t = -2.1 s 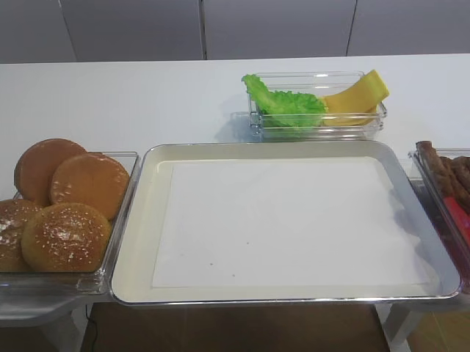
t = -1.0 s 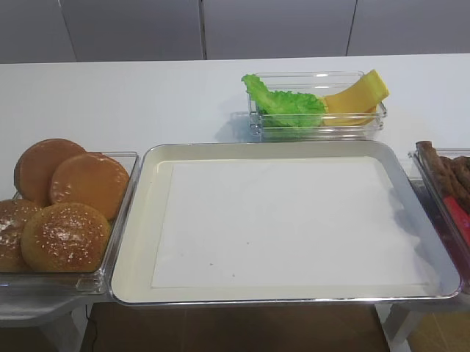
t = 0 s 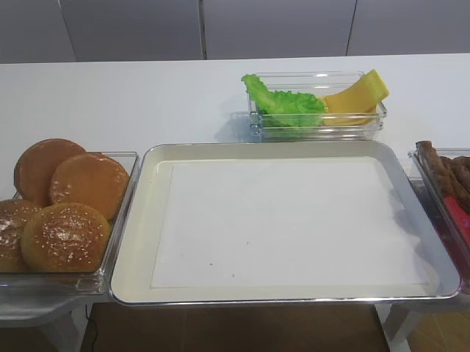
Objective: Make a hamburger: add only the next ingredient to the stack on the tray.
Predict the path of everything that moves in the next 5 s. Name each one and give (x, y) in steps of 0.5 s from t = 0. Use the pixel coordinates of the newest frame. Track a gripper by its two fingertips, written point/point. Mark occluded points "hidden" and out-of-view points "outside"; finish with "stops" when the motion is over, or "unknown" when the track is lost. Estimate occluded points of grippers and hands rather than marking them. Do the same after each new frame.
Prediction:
plain bottom bun: (50, 173) (50, 173) (50, 173) (50, 173) (50, 173) (50, 173) (48, 163) (42, 124) (59, 96) (149, 100) (209, 118)
plain bottom bun: (90, 187) (90, 187) (90, 187) (90, 187) (90, 187) (90, 187) (89, 187) (85, 193) (82, 198) stops
black robot gripper: outside (15, 108)/(0, 110) (24, 117)/(0, 118) (34, 128)/(1, 128) (49, 146)/(14, 149) (50, 157)/(26, 159) (43, 148)/(33, 150) (32, 107)/(23, 110) (48, 77)/(39, 80) (145, 83)/(136, 83) (211, 103)/(203, 101)

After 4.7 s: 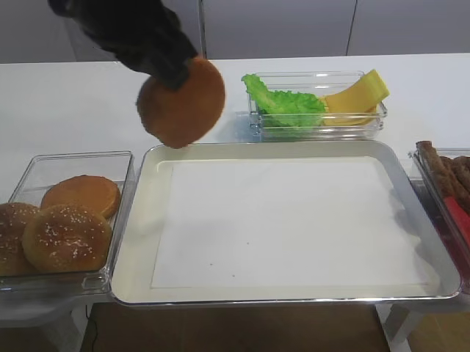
plain bottom bun: (181, 101) (224, 128) (267, 155) (279, 174) (280, 181) (281, 189) (283, 199) (285, 208) (287, 217) stops
black robot gripper: (180, 85)/(171, 84) (228, 113)/(221, 111) (277, 141)/(271, 139) (289, 161)/(283, 158) (290, 168)/(284, 165) (294, 178)/(283, 172) (277, 173)/(263, 166) (251, 162)/(235, 153) (225, 151)/(207, 141) outside outside

